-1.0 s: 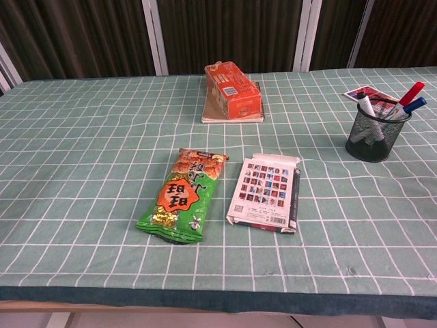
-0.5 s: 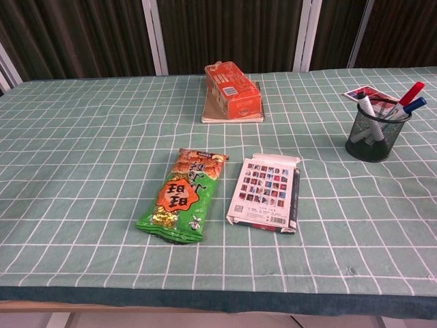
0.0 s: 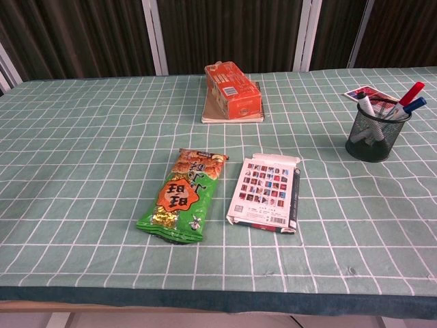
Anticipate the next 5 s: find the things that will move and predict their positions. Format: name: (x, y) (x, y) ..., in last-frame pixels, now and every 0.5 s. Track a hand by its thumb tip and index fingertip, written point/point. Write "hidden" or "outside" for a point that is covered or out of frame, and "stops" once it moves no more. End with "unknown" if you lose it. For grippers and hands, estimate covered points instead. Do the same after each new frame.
white marker with black cap: (373, 123) (373, 123) (373, 123) (373, 123) (373, 123) (372, 123) (367, 107) (343, 90) (400, 169) (410, 185) (412, 190)
right robot hand: outside (412, 105)/(408, 70) (383, 102)/(381, 82) (368, 105)/(367, 91) (362, 109)/(362, 96) (359, 109)/(361, 97) (352, 95)/(350, 83) (331, 79)/(333, 57) (380, 161)/(375, 150) (395, 198)/(401, 165) outside

